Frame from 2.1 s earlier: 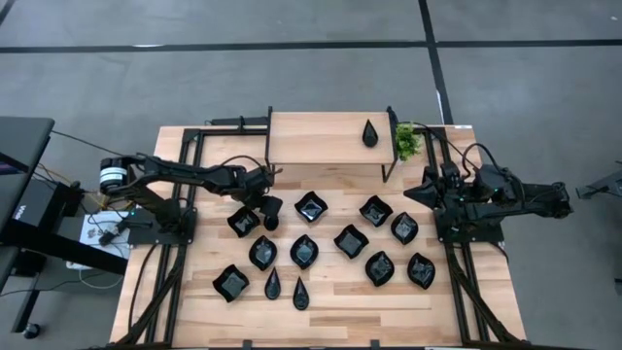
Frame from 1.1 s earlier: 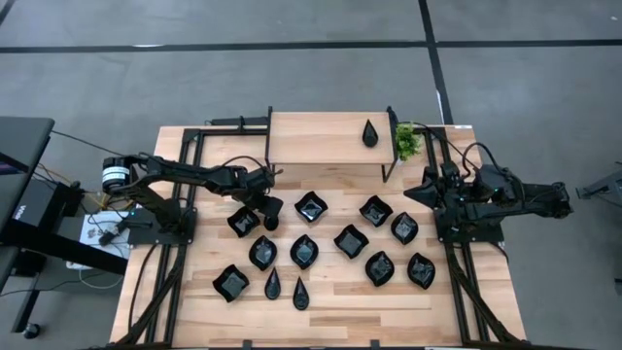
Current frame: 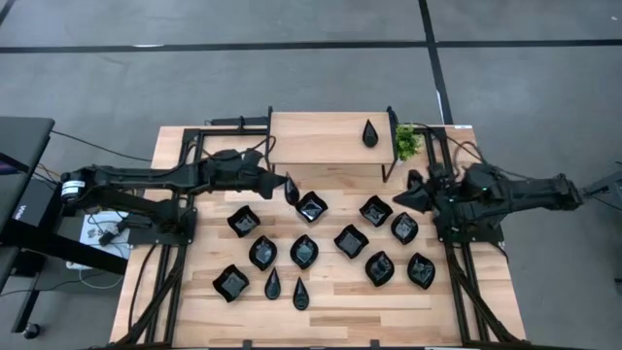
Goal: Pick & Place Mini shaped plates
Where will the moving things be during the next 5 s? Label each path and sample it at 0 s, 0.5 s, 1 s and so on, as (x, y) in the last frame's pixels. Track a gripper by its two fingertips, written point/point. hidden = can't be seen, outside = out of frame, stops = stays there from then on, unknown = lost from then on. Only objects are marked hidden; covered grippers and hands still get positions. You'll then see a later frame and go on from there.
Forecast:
black teardrop mini plate: (291, 190) (296, 181) (295, 177) (295, 178) (293, 170) (291, 165) stops
robot's left gripper: (289, 179)/(289, 179) (291, 167)/(291, 167) (291, 165)/(291, 165) (292, 170)/(292, 170) (287, 157)/(287, 157) stops
robot's right gripper: (391, 200)/(391, 200) (350, 202)/(350, 202) (313, 185)/(313, 185) (303, 183)/(305, 177) (301, 174)/(304, 170) (299, 167)/(302, 162) (294, 160)/(297, 155) stops

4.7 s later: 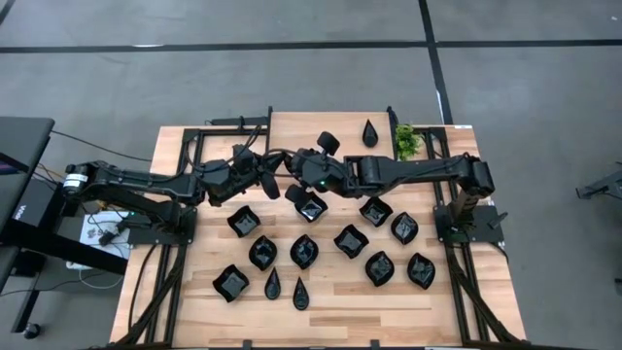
black teardrop mini plate: (291, 164) (291, 164) (291, 166) (292, 167) (305, 161) (349, 127) (369, 119) (371, 125) (370, 129) stops
robot's left gripper: (286, 154)/(286, 154) (286, 154)/(286, 154) (286, 154)/(286, 154) (288, 158)/(290, 161) (285, 154)/(290, 163) (274, 158)/(280, 167) (274, 160)/(279, 170) (276, 160)/(280, 170) (268, 163)/(273, 172) stops
robot's right gripper: (290, 160)/(293, 156) (292, 159)/(293, 156) (293, 158)/(293, 158) (294, 160)/(294, 160) (300, 159)/(300, 159) (350, 121)/(350, 121) (374, 112)/(374, 112) (373, 122)/(373, 122) stops

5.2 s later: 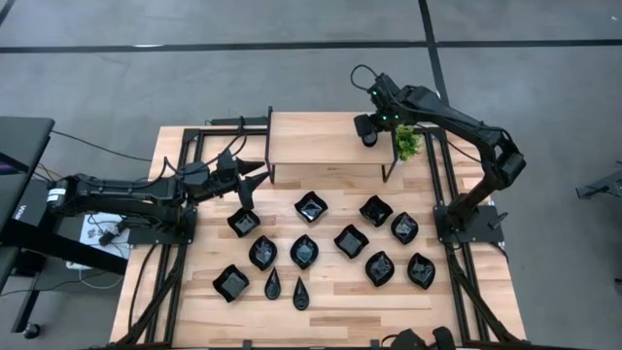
robot's left gripper: (266, 163)/(270, 172) (267, 165)/(271, 174) (267, 165)/(271, 174) (267, 165)/(271, 174) (267, 165)/(271, 174) (267, 165)/(271, 174) (269, 171)/(272, 180) (273, 198)/(272, 207) (266, 255)/(265, 261) (271, 266)/(273, 269) (272, 280)/(274, 282)
robot's right gripper: (371, 125)/(371, 125) (371, 125)/(372, 124) (374, 126)/(378, 125) (378, 127)/(378, 127) (374, 130)/(374, 130) (373, 134)/(373, 134) (369, 153)/(369, 153) (381, 186)/(381, 185) (377, 212)/(378, 212) (376, 217)/(376, 217) (396, 212)/(396, 212)

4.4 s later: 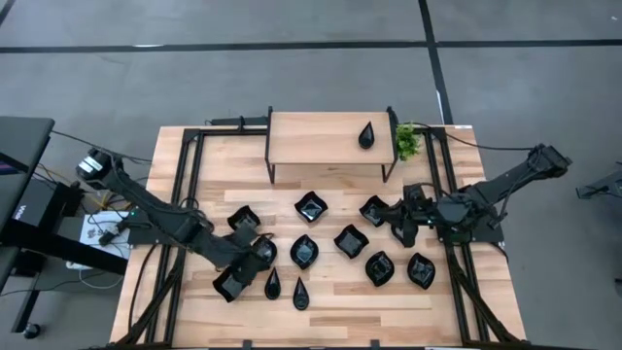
robot's left gripper: (269, 265)/(271, 268) (274, 278)/(277, 279) (273, 279)/(275, 279) (280, 277)/(283, 278) (272, 288)/(276, 288) (267, 283)/(271, 283) (267, 280)/(270, 281) (268, 280)/(271, 281) stops
robot's right gripper: (376, 214)/(376, 214) (390, 213)/(390, 213) (405, 212)/(405, 212) stops

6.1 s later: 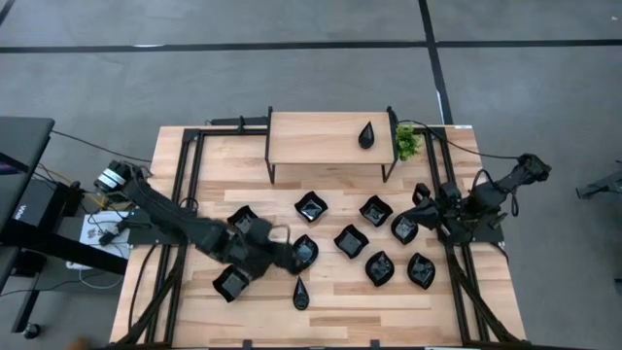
black teardrop mini plate: (294, 260) (312, 204) (320, 176) (320, 177) (320, 179) (321, 178) (322, 176) (322, 175) (323, 176) (325, 177) (329, 169)
robot's left gripper: (291, 250)/(291, 250) (313, 188)/(313, 188) (317, 165)/(317, 165) (317, 169)/(317, 169) (317, 169)/(317, 169) (317, 168)/(318, 168) (318, 167)/(318, 167) (318, 167)/(318, 167) (318, 167)/(319, 168) (314, 164)/(320, 170) (306, 161)/(313, 166)
robot's right gripper: (404, 215)/(404, 215) (380, 210)/(380, 209) (346, 185)/(348, 181) (328, 178)/(333, 170) (321, 178)/(325, 171) (323, 173)/(327, 166) (324, 171)/(325, 169) (325, 170)/(325, 170) (325, 170)/(325, 170) (327, 171)/(327, 171) (331, 165)/(331, 165)

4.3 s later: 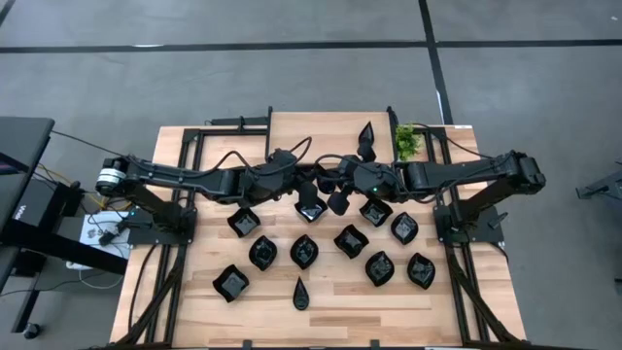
black teardrop mini plate: (325, 179) (327, 175) (334, 161) (347, 146) (361, 131) (366, 127) (366, 131) stops
robot's left gripper: (316, 165)/(321, 169) (310, 162)/(316, 168) (300, 165)/(307, 171) (271, 170)/(276, 176) (257, 184)/(261, 191) stops
robot's right gripper: (326, 172)/(326, 172) (329, 168)/(329, 168) (335, 156)/(335, 156) (349, 136)/(349, 136) (363, 123)/(363, 123) (370, 122)/(370, 122) (371, 127)/(371, 127) (371, 126)/(371, 126) (370, 128)/(370, 128) (367, 129)/(371, 128) (377, 125)/(382, 124)

